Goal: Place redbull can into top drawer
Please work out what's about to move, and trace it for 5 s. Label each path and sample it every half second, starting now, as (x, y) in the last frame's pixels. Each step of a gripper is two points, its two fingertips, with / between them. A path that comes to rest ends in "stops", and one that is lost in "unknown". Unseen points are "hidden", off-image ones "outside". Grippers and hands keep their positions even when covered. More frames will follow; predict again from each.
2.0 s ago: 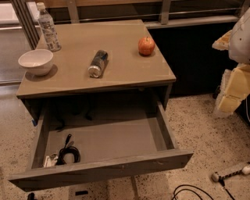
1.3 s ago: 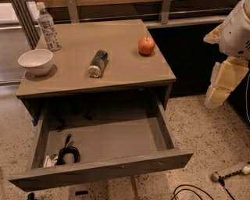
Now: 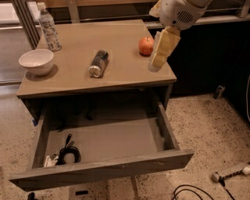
robot gripper with yellow fingers: (153, 69)/(150, 13) (135, 64)/(135, 11) (122, 61)/(122, 13) (117, 60)/(119, 17) (112, 59)/(116, 21) (108, 60)/(113, 25) (105, 64)/(111, 30) (103, 68)/(106, 34) (100, 70)/(103, 36) (98, 71)/(103, 37) (95, 71)/(104, 37)

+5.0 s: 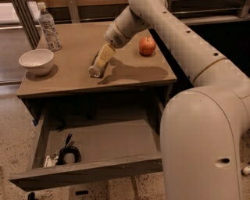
blue and silver Red Bull can: (98, 64) (98, 64) (98, 64) (98, 64) (98, 64) (98, 64) (98, 64) (98, 63) (97, 65) (96, 74) (99, 76)
robot gripper with yellow fingers: (95, 71)/(104, 37) (95, 72)/(104, 40) (95, 73)/(103, 42) (94, 75)/(102, 46) (93, 76)/(101, 51) (93, 76)/(101, 51) (93, 76)/(100, 51) (93, 75)/(101, 49) (93, 79)/(100, 48) (92, 88)/(99, 57) (95, 91)/(101, 58)

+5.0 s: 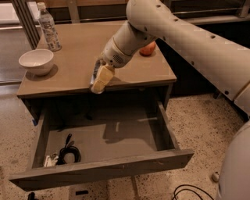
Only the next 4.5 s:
blue and silver Red Bull can: (99, 76) (108, 94) (113, 105) (116, 113) (120, 121) (122, 124) (125, 127) (124, 131) (120, 131) (121, 131)
robot gripper with yellow fingers: (95, 91)/(101, 58) (104, 111)/(111, 73) (110, 123)/(116, 84) (114, 130)/(118, 93) (118, 137)/(120, 102) (121, 140)/(122, 106) (123, 143)/(124, 110) (124, 146)/(124, 114) stops

